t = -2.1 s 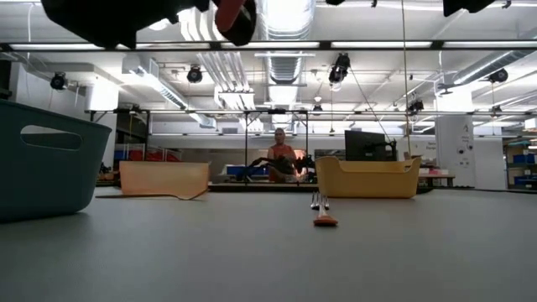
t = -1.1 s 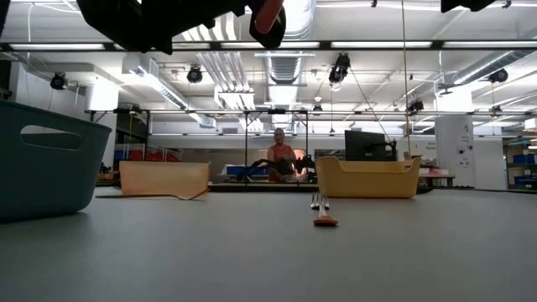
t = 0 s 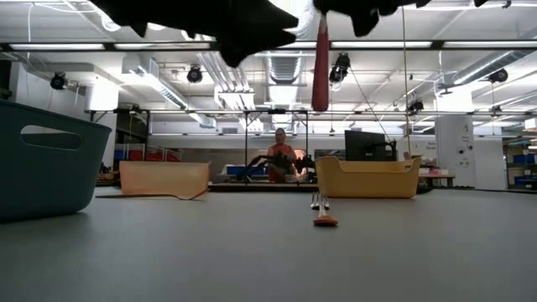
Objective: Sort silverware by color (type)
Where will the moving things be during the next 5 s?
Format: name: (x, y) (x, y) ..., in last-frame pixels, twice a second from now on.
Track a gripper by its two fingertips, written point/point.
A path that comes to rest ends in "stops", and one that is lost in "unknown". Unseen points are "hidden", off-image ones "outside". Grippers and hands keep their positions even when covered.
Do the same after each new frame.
red-handled fork: (321, 54) (305, 72) (281, 61) (267, 45) (256, 50) (251, 49) (248, 48) (248, 48) (249, 49) (236, 43) (170, 39)
robot's left gripper: (295, 35)/(297, 21) (262, 44)/(269, 35) (250, 26)/(258, 17) (260, 6)/outside (255, 24)/(266, 22) (257, 32)/(268, 32) (261, 34)/(269, 34) (261, 36)/(263, 36) (263, 35)/(264, 35) (259, 25)/(260, 25) (176, 19)/(175, 17)
robot's right gripper: (313, 0)/(313, 0) (310, 45)/(310, 45) (294, 20)/(294, 20) (290, 5)/(290, 5) (274, 6)/(275, 6) (274, 6)/(275, 6) (272, 6)/(272, 6) (272, 7)/(272, 7) (269, 7)/(275, 11) outside/(283, 8) (288, 15)/(299, 21)

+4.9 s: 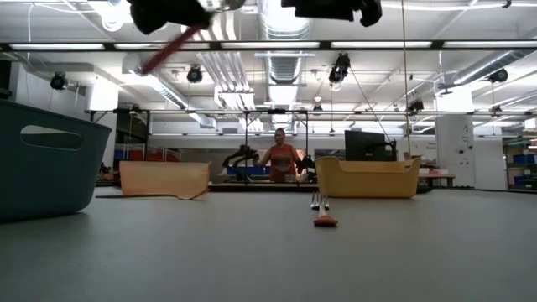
red-handled fork: (188, 35) (99, 52) (37, 78) (37, 107) hidden hidden hidden hidden hidden hidden hidden
teal plastic basket: (50, 161) (50, 161) (50, 161) (50, 161) (50, 161) (50, 161) (50, 161) (50, 161) (53, 161) (60, 162) (63, 162)
robot's left gripper: (211, 25)/(211, 24) outside outside outside outside outside outside outside (17, 146)/outside (109, 134)/(96, 132) (166, 127)/(163, 126)
robot's right gripper: (282, 5)/(294, 13) (295, 22)/(305, 27) (298, 32)/(307, 37) (298, 33)/(307, 37) (298, 34)/(307, 38) (299, 36)/(308, 40) (299, 37)/(308, 40) (299, 39)/(308, 42) (297, 37)/(307, 40) (296, 52)/(305, 52) (304, 81)/(312, 77)

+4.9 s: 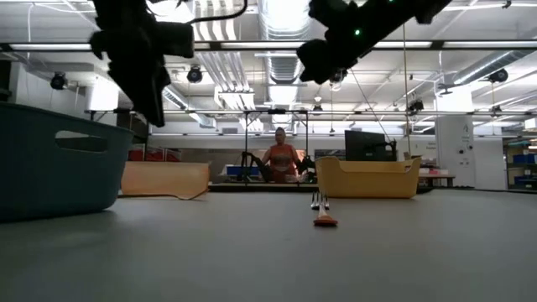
gold metal fork: (153, 196) (153, 196) (153, 196) (153, 196) (156, 195) (200, 154) (253, 93) (257, 69) (251, 68) (257, 66) (264, 64)
robot's left gripper: (160, 126)/(156, 124) (188, 128)/(187, 130) (189, 150)/(186, 151) (166, 185)/(158, 189) (159, 200)/(156, 201) (204, 164)/(204, 164) (262, 76)/(262, 76) (264, 65)/(264, 65) (255, 63)/(255, 63) (260, 59)/(260, 59) (272, 48)/(272, 48)
robot's right gripper: (302, 78)/(310, 74) (328, 100)/(333, 98) (366, 121)/(370, 119) (369, 126)/(373, 124) (361, 121)/(366, 120) (338, 97)/(343, 98) (307, 63)/(311, 65) (275, 63)/(280, 66) (272, 42)/(278, 47) (264, 24)/(278, 36) (266, 26)/(277, 34)

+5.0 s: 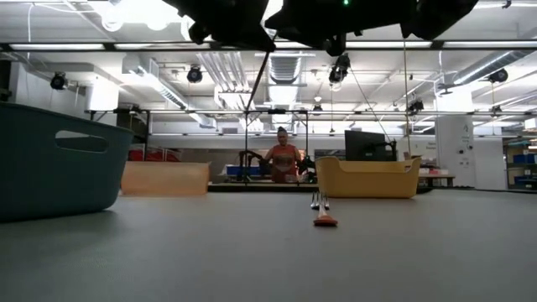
gold metal fork: (264, 64) (267, 67) (318, 55) (321, 55) (327, 49) (321, 53) (279, 56) (274, 46) (268, 36) (264, 36) (259, 37)
robot's left gripper: (272, 48)/(272, 48) (274, 50)/(274, 50) (280, 45)/(287, 43) (298, 32)/(301, 18) (278, 64)/(280, 52) (278, 52)/(278, 37) (272, 54)/(277, 40) (277, 45)/(278, 44) (281, 28)/(281, 28) (281, 26)/(281, 25) (268, 36)/(268, 36)
robot's right gripper: (266, 26)/(277, 34) (273, 32)/(273, 32) (302, 34)/(302, 34) (295, 13)/(295, 13) (301, 8)/(301, 8) (299, 16)/(299, 16) (262, 2)/(262, 3) outside outside outside outside

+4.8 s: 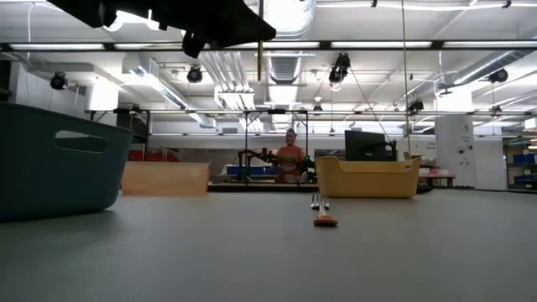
gold metal fork: (260, 36) (256, 39) (253, 41) (249, 44) stops
robot's left gripper: (273, 32)/(273, 32) (267, 38)/(267, 38) (267, 42)/(267, 42) (260, 47)/(260, 47) stops
robot's right gripper: outside outside outside outside outside (269, 11)/(275, 16) outside outside/(271, 2) outside/(273, 2) outside outside/(262, 5)

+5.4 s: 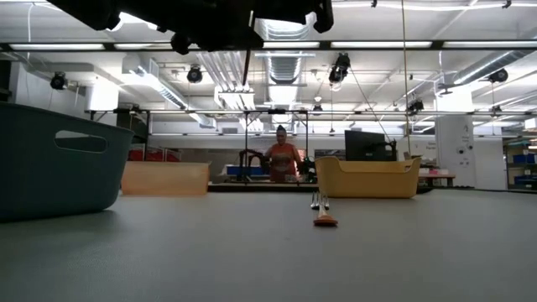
gold metal fork: (249, 41) (250, 41) (277, 45) (310, 50) (338, 100) (354, 139) (354, 157) (358, 167) (357, 167) hidden hidden
robot's left gripper: (260, 43)/(261, 43) (260, 43)/(261, 43) (257, 42)/(265, 40) (250, 30)/(263, 27) (230, 23)/(241, 25) (192, 23)/(198, 22) (186, 22)/(192, 20) (186, 23)/(192, 20) (186, 23)/(193, 20) (194, 35)/(200, 27) (215, 67)/(220, 55)
robot's right gripper: (247, 9)/(256, 16) (251, 12)/(251, 12) (262, 7)/(262, 7) (297, 40)/(297, 41) (341, 109)/(341, 110) (353, 138)/(353, 139) (349, 164)/(349, 164) (349, 169)/(349, 169) (345, 169)/(345, 169) (343, 163)/(345, 163) (327, 115)/(330, 118)

